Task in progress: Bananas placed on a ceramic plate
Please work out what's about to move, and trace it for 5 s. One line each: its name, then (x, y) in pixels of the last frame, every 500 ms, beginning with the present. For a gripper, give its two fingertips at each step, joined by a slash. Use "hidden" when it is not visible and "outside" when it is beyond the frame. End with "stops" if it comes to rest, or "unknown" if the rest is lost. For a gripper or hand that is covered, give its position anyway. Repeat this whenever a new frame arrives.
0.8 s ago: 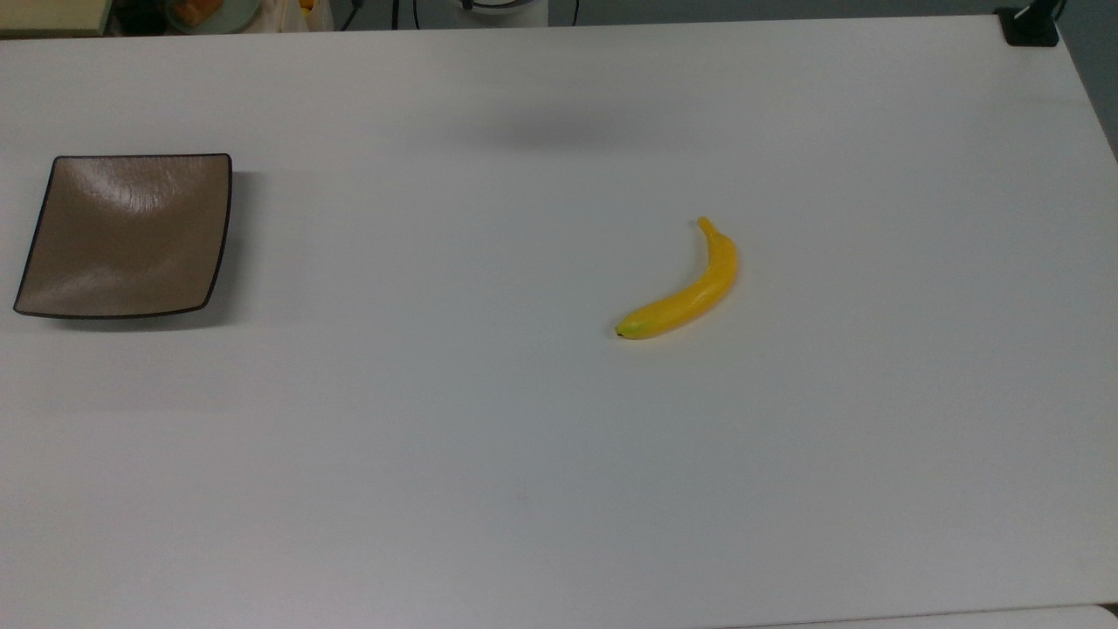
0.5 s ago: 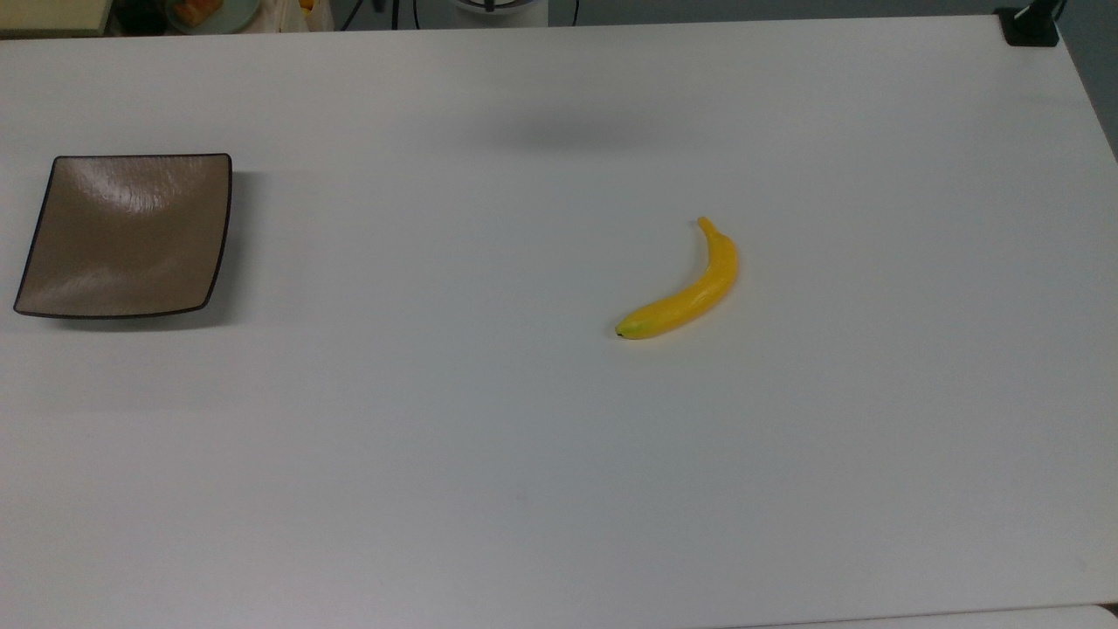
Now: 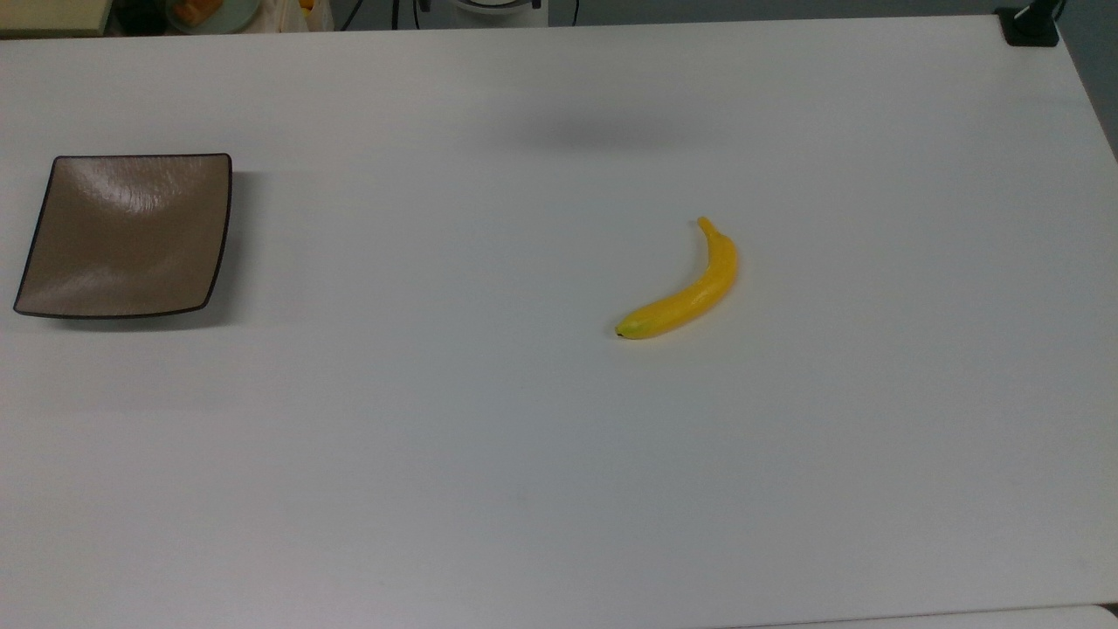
yellow banana: (697, 295) (697, 295) (697, 295) (697, 295) (697, 295) (697, 295) (693, 297) (687, 301) (689, 295) (636, 229) (525, 141)
gripper: (431, 7)/(531, 4) (537, 32)/(631, 48) (625, 97)/(706, 133) (673, 174)/(745, 215) (680, 236)/(746, 276) (671, 268)/(734, 307) (670, 278)/(723, 311) (685, 292)/(706, 305) (688, 293)/(710, 306) (643, 228)/(671, 239) (518, 123)/(551, 127)

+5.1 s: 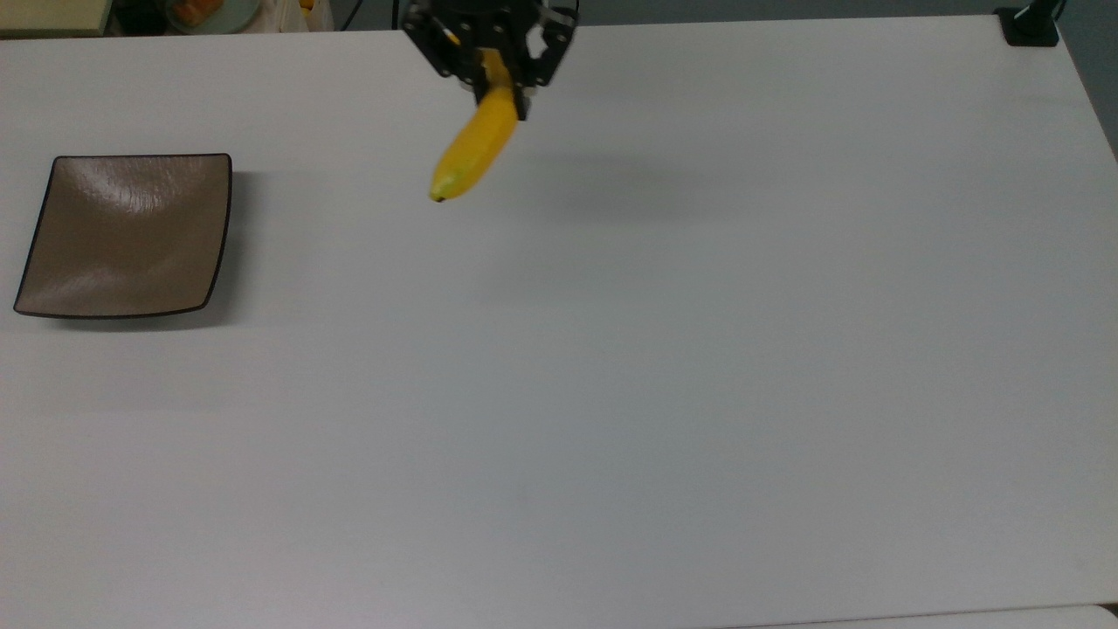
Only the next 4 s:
yellow banana: (491, 117) (336, 106) (222, 103) (143, 156) (122, 212) (133, 247) (140, 251) (147, 241) (148, 236)
gripper: (480, 109)/(513, 112) (326, 102)/(360, 99) (209, 98)/(242, 92) (135, 146)/(167, 142) (113, 201)/(144, 199) (128, 238)/(156, 235) (134, 238)/(162, 235) (106, 233)/(175, 226) (54, 158)/(149, 166)

